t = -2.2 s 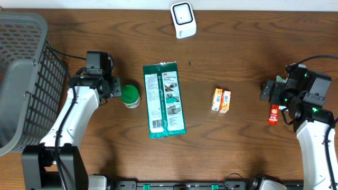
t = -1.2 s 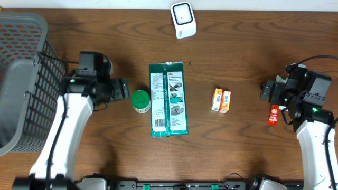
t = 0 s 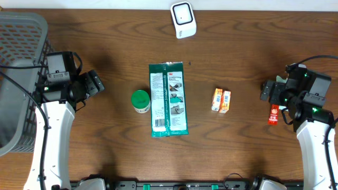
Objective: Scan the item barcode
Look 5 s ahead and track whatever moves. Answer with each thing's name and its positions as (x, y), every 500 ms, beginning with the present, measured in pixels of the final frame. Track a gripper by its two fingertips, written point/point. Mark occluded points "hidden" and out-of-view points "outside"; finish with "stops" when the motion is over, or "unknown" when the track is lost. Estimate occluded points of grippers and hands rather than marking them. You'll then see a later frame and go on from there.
robot's right gripper: (262, 84)/(288, 89) (262, 84)/(288, 89) (262, 83)/(288, 88) (253, 86)/(262, 89) (235, 72)/(247, 76) (173, 76)/(191, 76) (139, 87)/(157, 83) (128, 94)/(147, 88) (131, 102)/(147, 95) (136, 108)/(147, 98) (130, 108)/(147, 90)

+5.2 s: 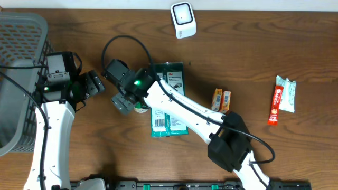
robot's right gripper: (122, 103)/(142, 87) (126, 98)/(151, 89) (128, 98)/(151, 96) (133, 100)/(149, 95) (136, 107)/(154, 98) (133, 82)/(152, 76) (133, 100)/(153, 92) (132, 105)/(151, 95) (134, 105)/(152, 95) (134, 105)/(153, 97) (130, 105)/(153, 97)

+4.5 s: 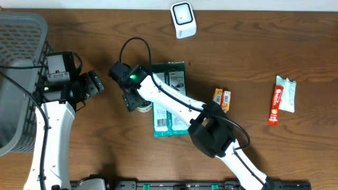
small jar with green lid: (143, 100) (143, 100) (143, 100) (144, 99) (144, 90) hidden hidden hidden hidden (186, 6) hidden
robot's right gripper: (134, 105)/(153, 97) (130, 105)/(153, 97) (135, 103)/(154, 99) (138, 102)/(152, 99) (138, 91)/(152, 86) (162, 40)/(181, 37) outside outside outside (180, 7)/(194, 5) (240, 28)/(259, 27)

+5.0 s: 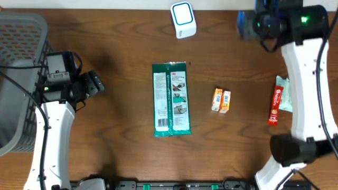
robot's right gripper: (240, 28)/(259, 27) (252, 65)/(268, 66) (259, 82)/(275, 86) (257, 71)/(282, 78) (216, 47)/(237, 53) (167, 94)/(189, 89) (173, 107)/(194, 101) stops

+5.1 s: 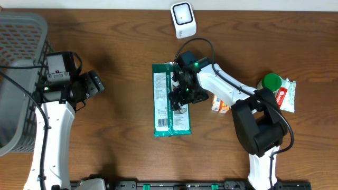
green 3M gloves packet: (171, 99) (171, 99) (170, 99) (165, 100) (160, 101) (158, 102) (156, 102) (157, 101) (161, 94) (167, 84) (190, 69)
robot's left gripper: (73, 93)/(96, 82) (77, 83)/(99, 70) (133, 95)/(134, 94) (146, 106)/(147, 106) (145, 105)/(145, 105) (144, 105)/(145, 105) (143, 105)/(144, 105) (143, 105)/(144, 104) (144, 101)/(144, 101) (118, 73)/(118, 72) (76, 79)/(87, 71)
robot's right gripper: (173, 109)/(193, 102) (172, 109)/(193, 102) (170, 107)/(187, 102) (165, 107)/(181, 103) (162, 108)/(177, 106) (159, 108)/(169, 107) (152, 111)/(159, 110) (152, 110)/(160, 109) (155, 108)/(155, 108) (164, 105)/(164, 105) (186, 85)/(186, 85)

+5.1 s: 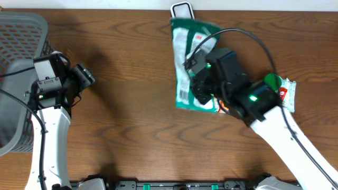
green 3M gloves packet: (196, 65) (233, 46) (245, 32) (232, 29) (203, 20) (183, 19) (163, 17) (159, 13) (162, 10) (164, 10) (165, 13)
robot's right gripper: (192, 79)/(192, 79) (224, 59)/(225, 59) (236, 46)/(236, 46) (230, 40)/(231, 39) (200, 20)/(201, 20) (175, 22)/(175, 22) (167, 24)/(167, 24) (173, 8)/(173, 8) (169, 10)/(169, 10) (172, 12)/(172, 12) (172, 10)/(172, 10)

